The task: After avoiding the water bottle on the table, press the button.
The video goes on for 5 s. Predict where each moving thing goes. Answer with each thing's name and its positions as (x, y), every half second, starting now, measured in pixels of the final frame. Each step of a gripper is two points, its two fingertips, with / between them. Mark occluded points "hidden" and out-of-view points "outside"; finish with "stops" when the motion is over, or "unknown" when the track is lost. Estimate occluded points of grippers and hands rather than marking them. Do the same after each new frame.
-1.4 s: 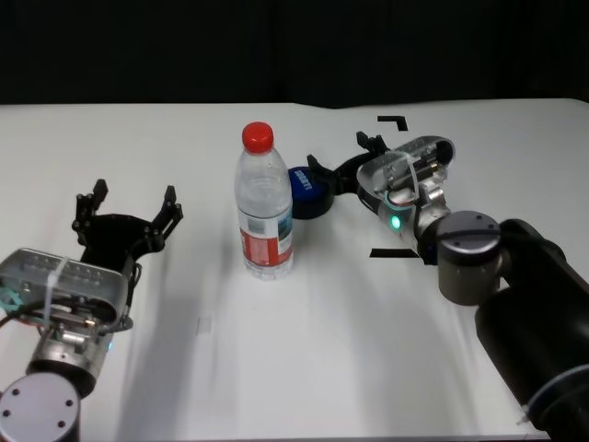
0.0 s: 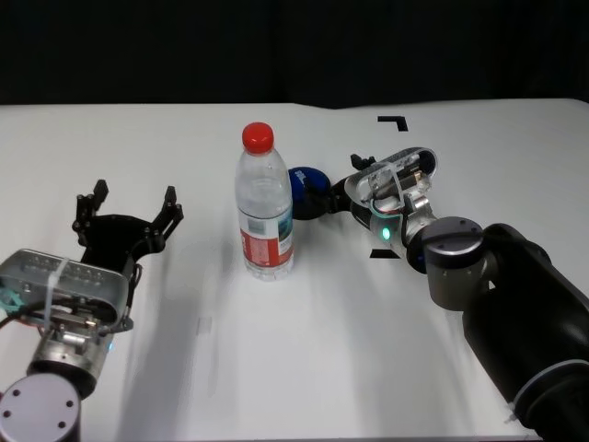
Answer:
robot's right gripper: (306, 175)/(351, 154) (307, 179)/(352, 159) (308, 168)/(353, 149) (309, 148)/(356, 129) (317, 140)/(366, 121) (327, 145)/(378, 126) (335, 156)/(387, 136) (341, 171)/(395, 151) (348, 184)/(402, 164) (354, 197)/(409, 177) (358, 206)/(414, 186)

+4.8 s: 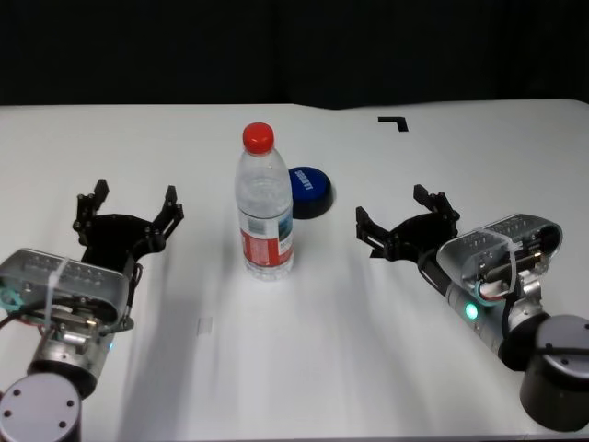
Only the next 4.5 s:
robot's right gripper: (358, 203)/(413, 184) (356, 209)/(412, 188) (343, 216)/(400, 193) (330, 223)/(386, 199) (327, 227)/(383, 203) stops

